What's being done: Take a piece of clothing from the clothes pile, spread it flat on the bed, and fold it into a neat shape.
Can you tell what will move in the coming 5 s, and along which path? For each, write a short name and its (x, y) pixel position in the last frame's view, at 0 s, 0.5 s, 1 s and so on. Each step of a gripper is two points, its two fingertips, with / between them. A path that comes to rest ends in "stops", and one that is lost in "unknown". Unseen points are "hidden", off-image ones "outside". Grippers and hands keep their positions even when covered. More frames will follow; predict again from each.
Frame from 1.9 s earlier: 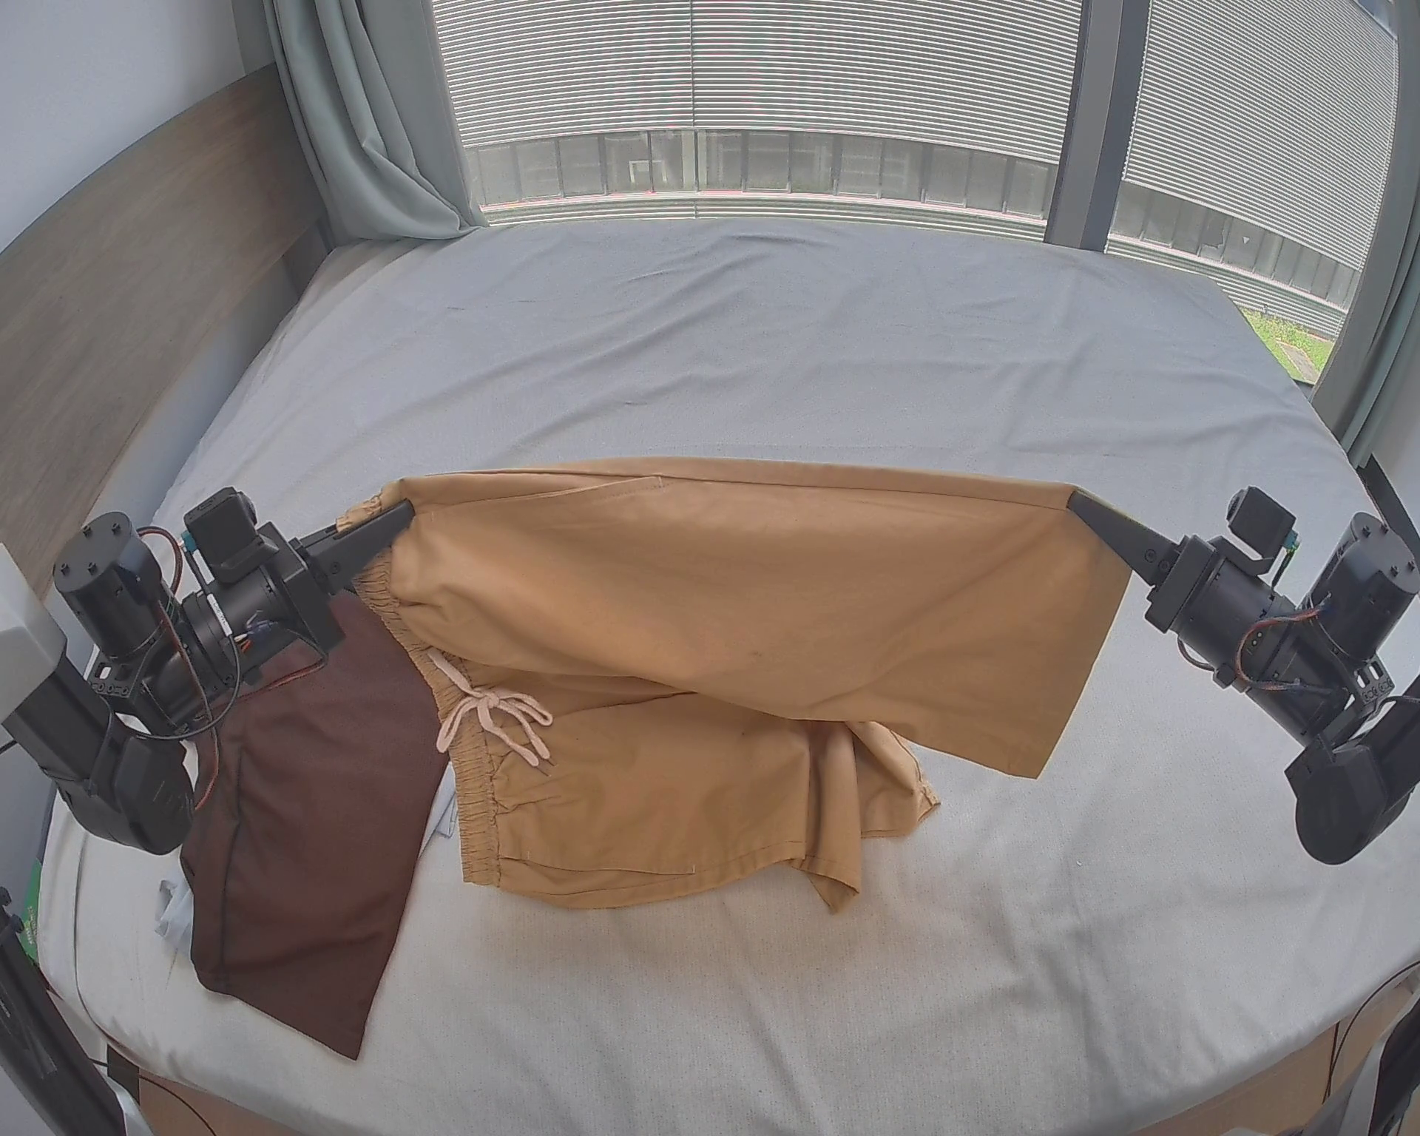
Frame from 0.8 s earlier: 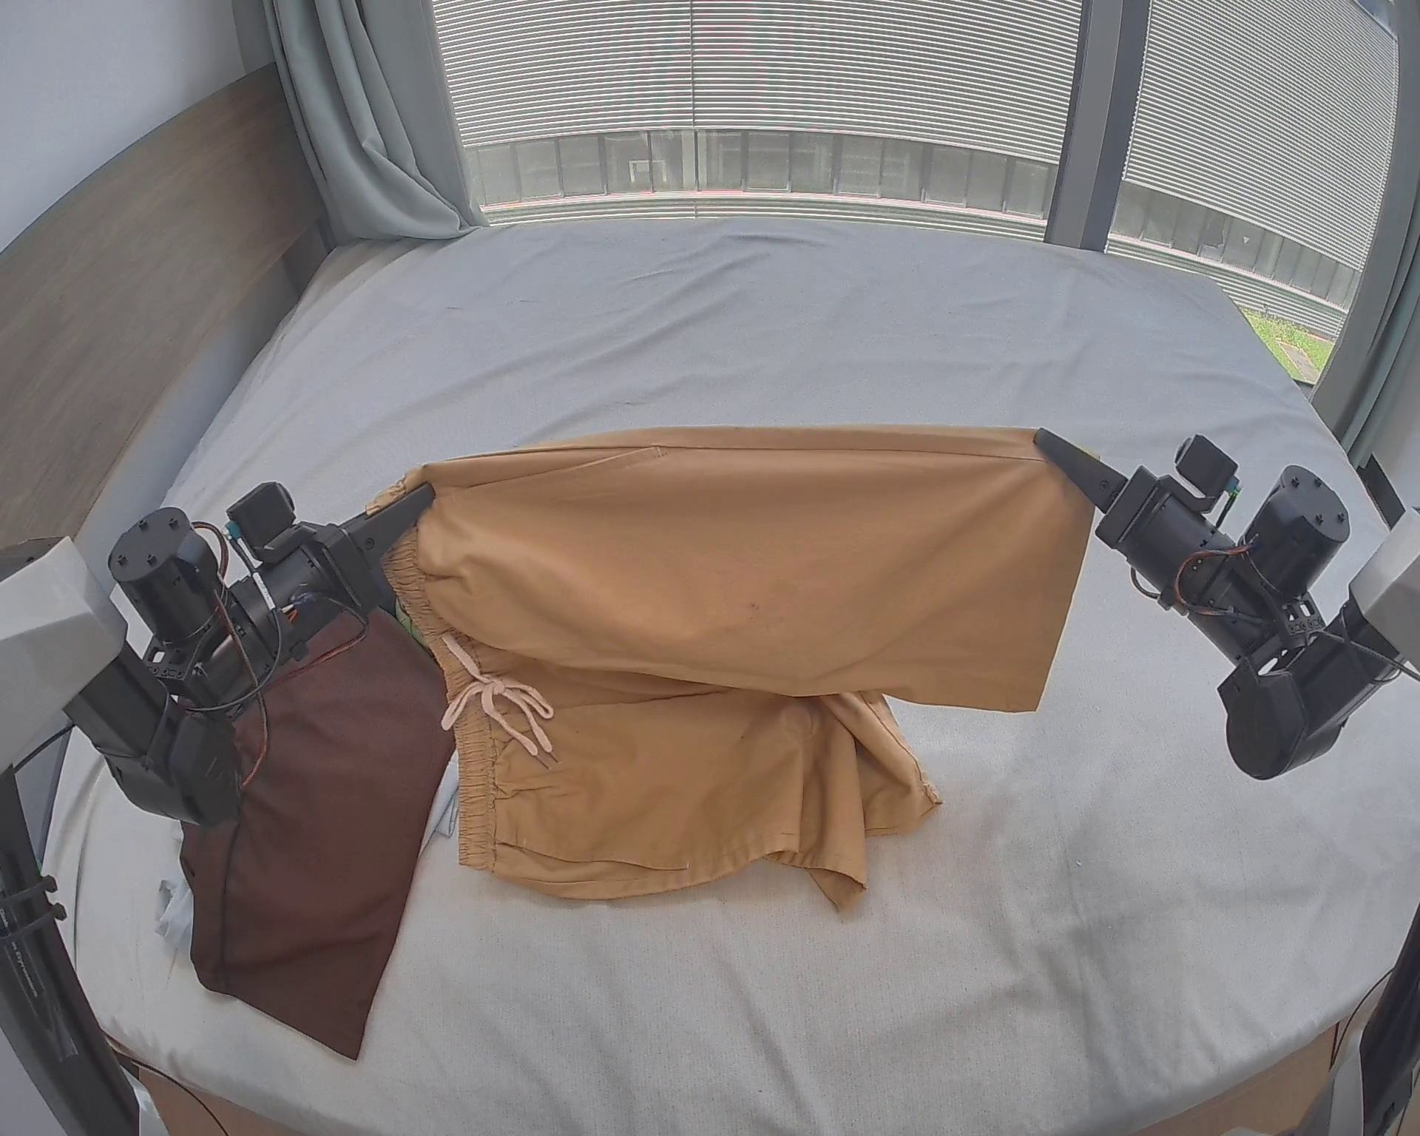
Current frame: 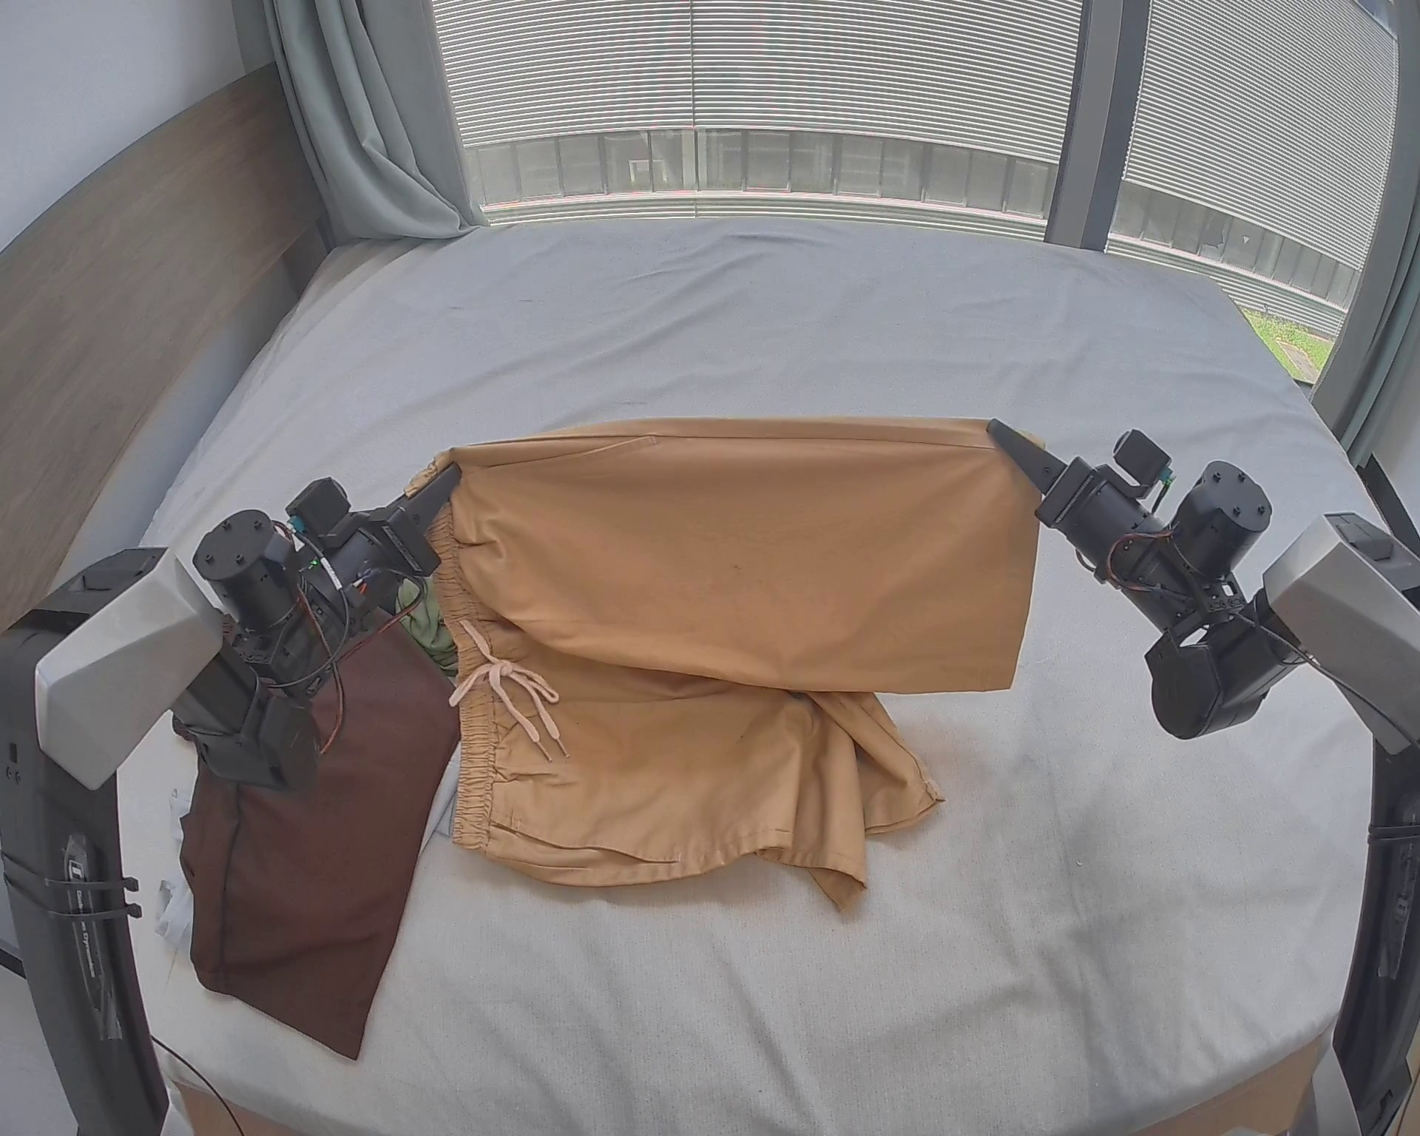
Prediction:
tan drawstring shorts: (717, 623) (714, 626) (714, 621) (710, 649) (705, 677) stops
robot's left gripper: (447, 474)/(451, 474) (459, 494)/(462, 493) (457, 492)/(460, 491) (453, 501)/(470, 496) (440, 518)/(487, 493) (428, 533)/(477, 504) (400, 581)/(450, 570) (362, 605)/(410, 619) (368, 636)/(417, 659) (383, 686)/(432, 708) (385, 691)/(433, 713)
robot's right gripper: (999, 423)/(1001, 424) (976, 422)/(978, 423) (964, 412)/(965, 413) (954, 414)/(956, 415) (932, 411)/(973, 433) (923, 459)/(966, 480) (921, 547)/(969, 560) (917, 580)/(969, 584) (914, 641)/(970, 638) (916, 685)/(972, 684) (914, 751)/(970, 750)

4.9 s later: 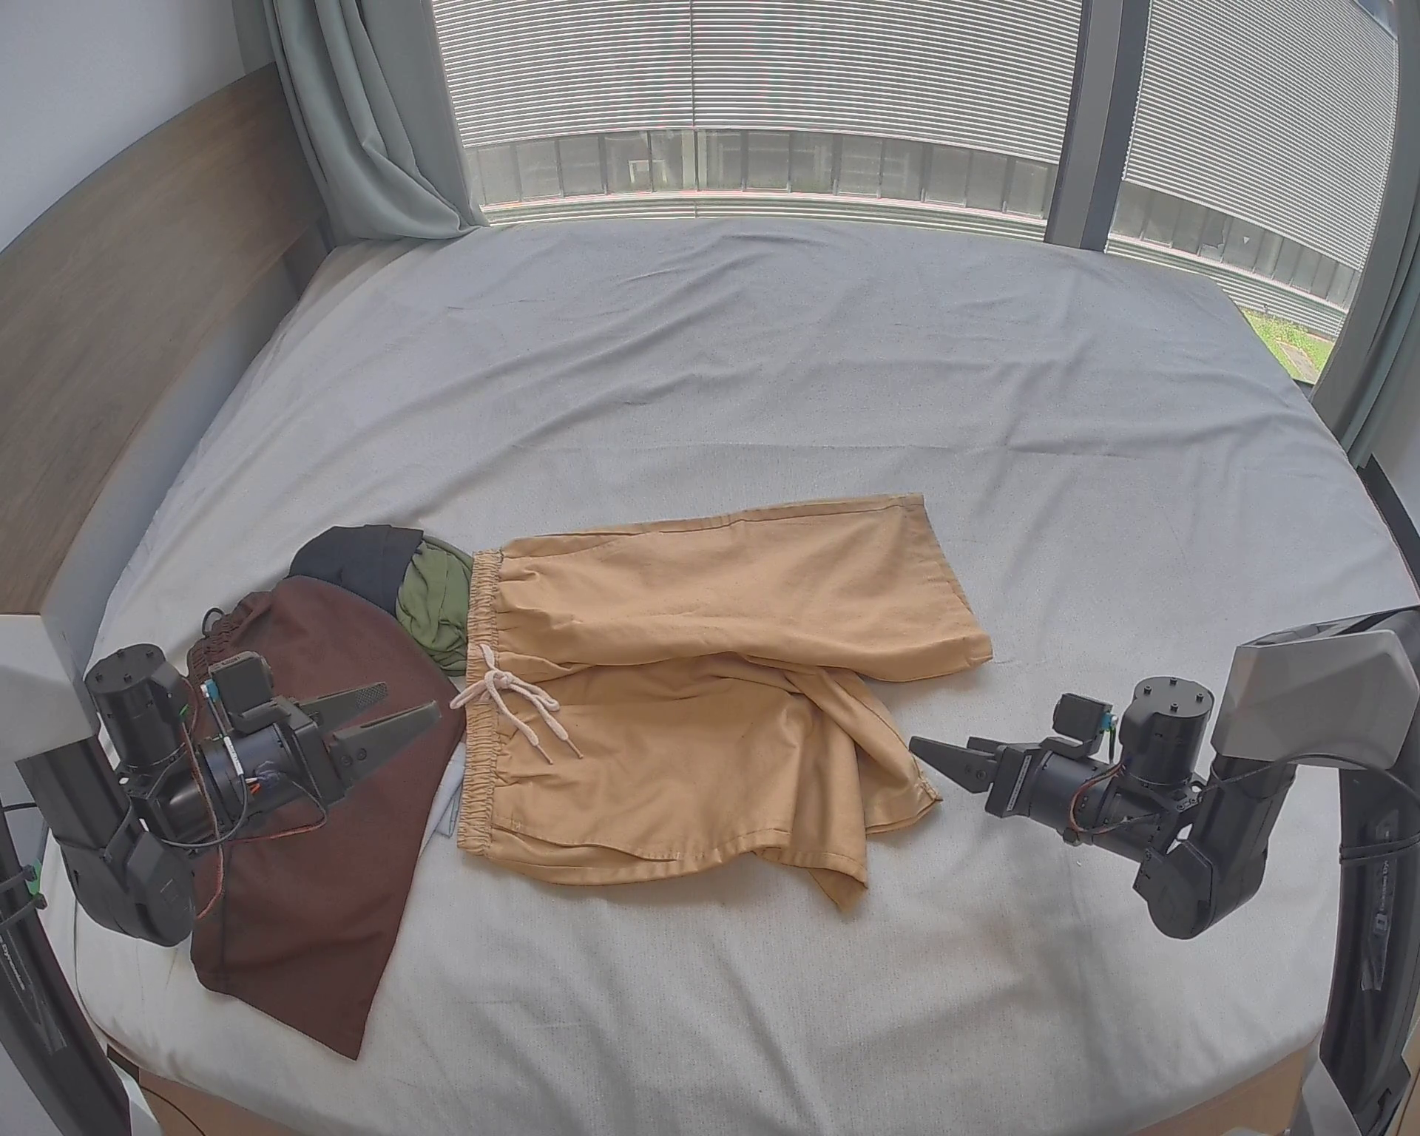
robot's right gripper: (915, 738)/(971, 737) (904, 792)/(958, 791) (884, 791)/(935, 801) (911, 793)/(915, 794) (963, 731)/(966, 731) (982, 669)/(985, 670) (980, 659)/(988, 661) (954, 746)/(1009, 740) (942, 817)/(999, 808) (923, 857)/(980, 845) (897, 862)/(953, 857)

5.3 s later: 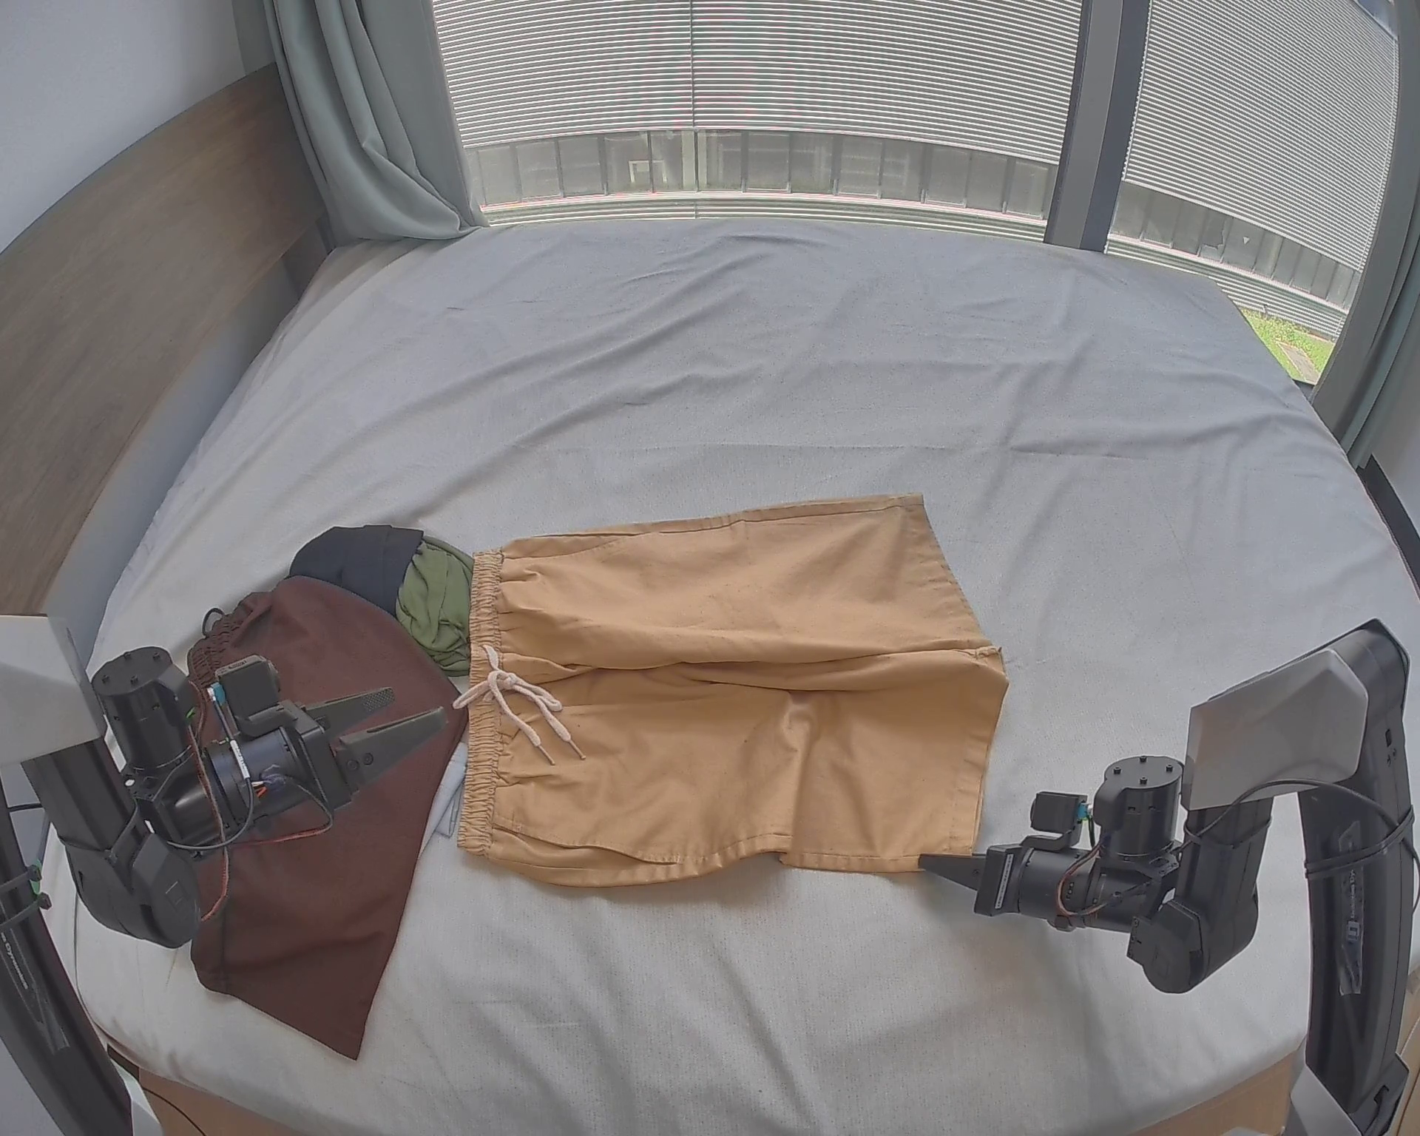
tan drawstring shorts: (730, 697) (730, 697) (730, 697) (730, 697) (730, 697) (731, 697) (734, 698) (737, 702) (740, 716) (741, 730) (741, 744)
robot's left gripper: (391, 696)/(439, 718) (402, 710)/(453, 740) (419, 761)/(469, 790) (439, 796)/(489, 821) (453, 822)/(503, 843) (465, 831)/(514, 849) (477, 830)/(516, 843) (488, 836)/(492, 837) (477, 849)/(480, 851) (467, 871)/(471, 873) (467, 902)/(471, 905)
robot's right gripper: (922, 855)/(934, 854) (930, 850)/(934, 850) (934, 844)/(937, 844) (934, 843)/(938, 843) (934, 842)/(938, 842) (935, 840)/(938, 839) (938, 839)/(942, 838) (972, 850)/(975, 849) (987, 878)/(991, 877) (995, 907)/(999, 905) (999, 925)/(1002, 923)

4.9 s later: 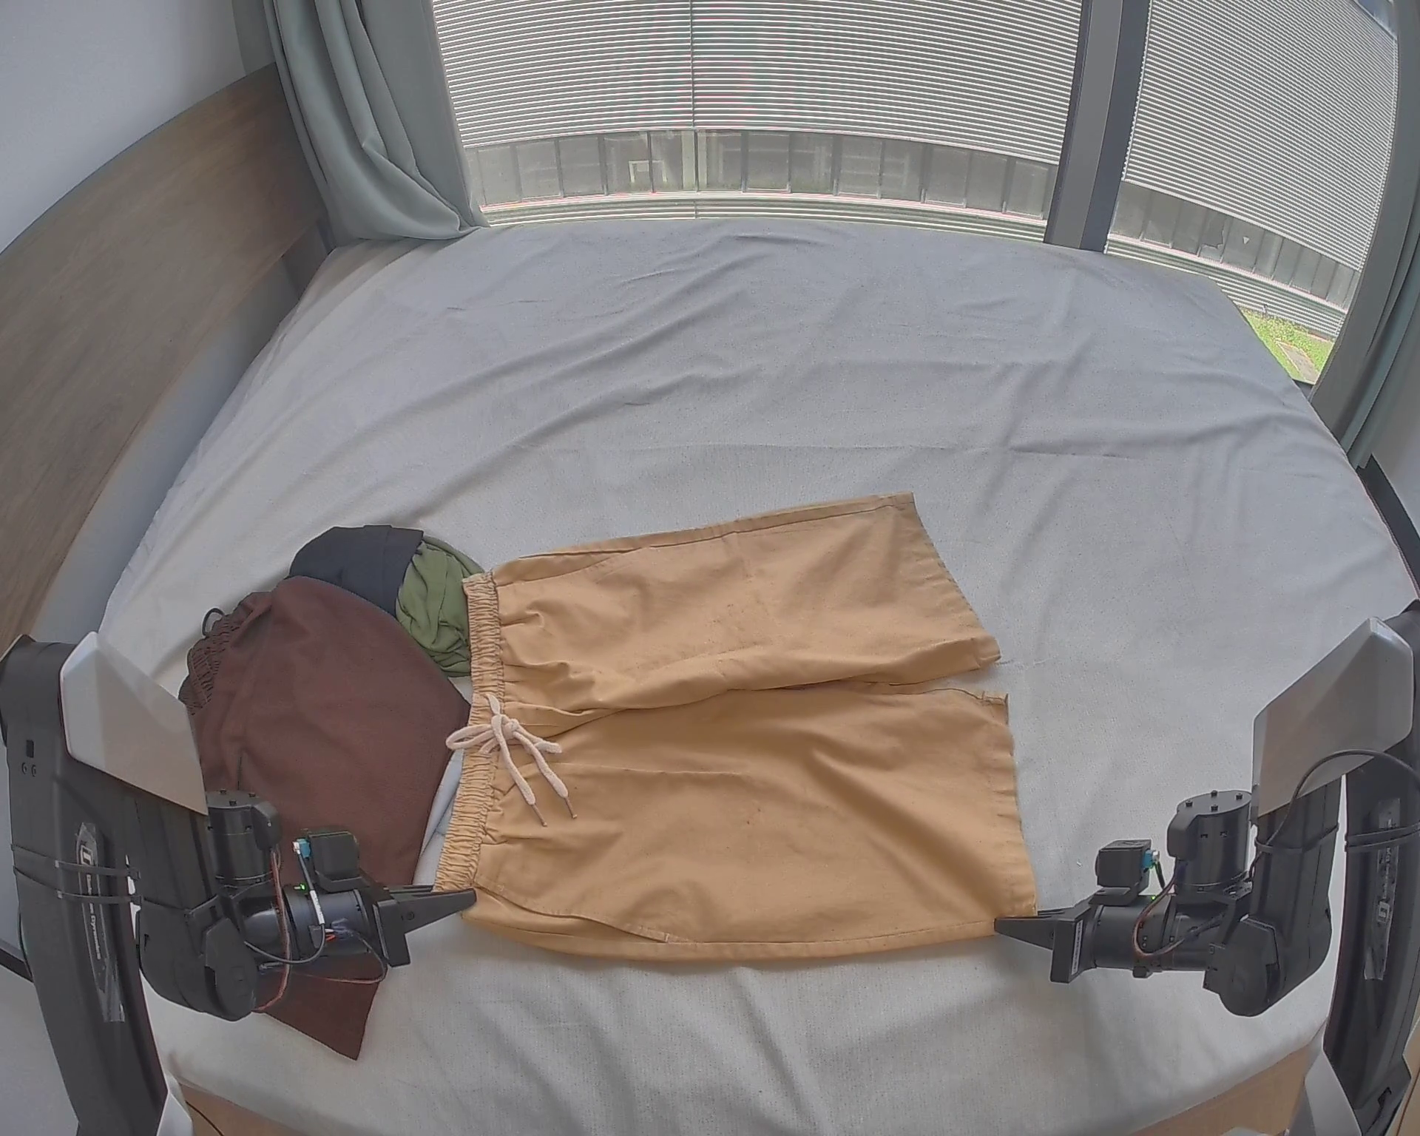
tan drawstring shorts: (741, 741) (741, 755) (738, 771) (735, 788) (731, 785) (729, 769) (728, 750) (730, 729) (733, 693) (737, 666) (742, 659)
robot's left gripper: (468, 895)/(471, 897) (463, 920)/(467, 923) (459, 948)/(463, 952) (461, 981)/(464, 985) (465, 969)/(468, 973) (466, 911)/(469, 914) (462, 861)/(465, 864) (455, 810)/(458, 813) (442, 768)/(446, 769) (433, 736)/(437, 737) (427, 713)/(431, 714)
robot's right gripper: (998, 921)/(1002, 919) (1002, 938)/(1005, 935) (1010, 952)/(1013, 949) (1014, 959)/(1018, 956) (1014, 934)/(1018, 932) (1020, 864)/(1023, 862) (1036, 811)/(1039, 808) (1053, 779)/(1056, 776) (1064, 717)/(1066, 715) (1047, 631)/(1050, 629) (1022, 552)/(1024, 552)

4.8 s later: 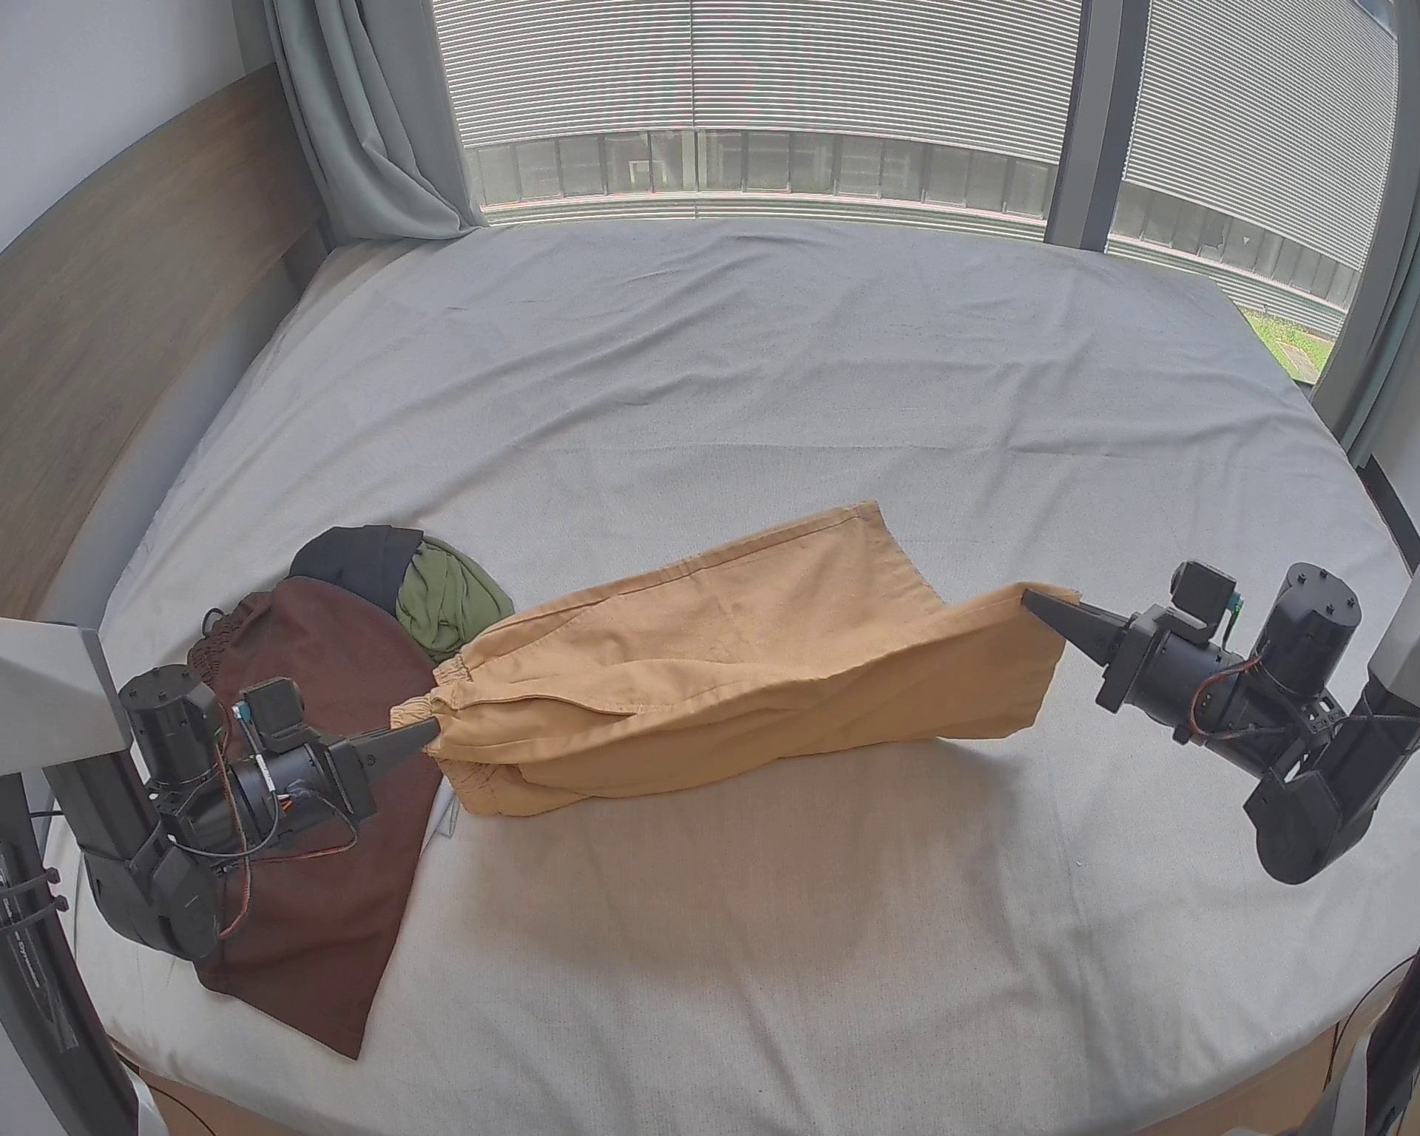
robot's left gripper: (430, 726)/(435, 727) (427, 704)/(432, 704) (422, 677)/(426, 676) (428, 656)/(433, 654) (451, 661)/(455, 659) (450, 662)/(454, 660) (441, 661)/(460, 651) (415, 659)/(471, 630) (420, 662)/(478, 636) (420, 651)/(480, 635) (416, 644)/(479, 633)
robot's right gripper: (1027, 593)/(1030, 592) (1012, 520)/(1014, 520) (986, 492)/(988, 492) (953, 464)/(956, 465) (930, 468)/(933, 469) (919, 465)/(921, 465) (896, 466)/(921, 471) (883, 502)/(931, 509) (906, 550)/(956, 561) (934, 599)/(985, 613) (931, 623)/(983, 637)

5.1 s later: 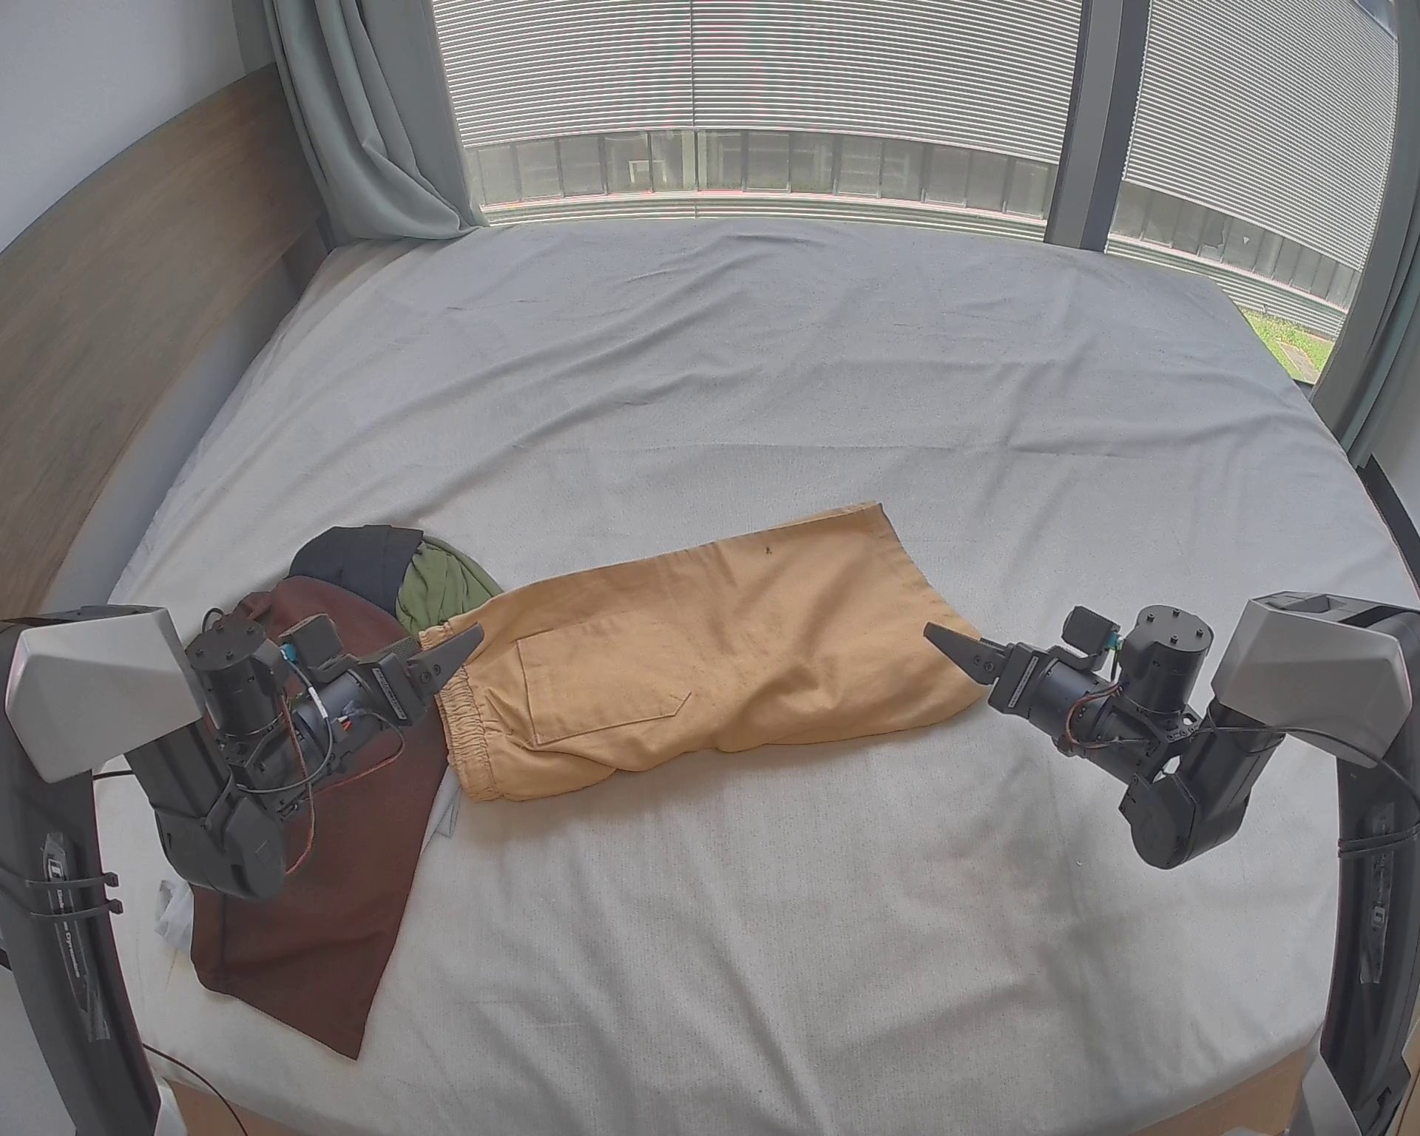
tan drawstring shorts: (714, 655) (714, 655) (714, 655) (714, 655) (714, 655) (714, 655) (721, 666) (741, 706) (756, 734) (769, 759) (779, 779)
robot's left gripper: (415, 644)/(479, 634) (414, 646)/(479, 638) (413, 647)/(477, 639) (411, 648)/(476, 640) (411, 647)/(475, 639) (412, 648)/(476, 640) (417, 649)/(480, 642) (419, 644)/(480, 639) (435, 652)/(482, 661) (438, 657)/(485, 667) (439, 661)/(487, 672)
robot's right gripper: (930, 626)/(982, 640) (921, 659)/(974, 674) (906, 703)/(960, 718) (849, 688)/(903, 712) (823, 675)/(873, 704) (852, 692)/(855, 694) (858, 719)/(861, 721) (885, 759)/(888, 761) (926, 826)/(930, 828) (943, 863)/(947, 864) (910, 866)/(968, 877)

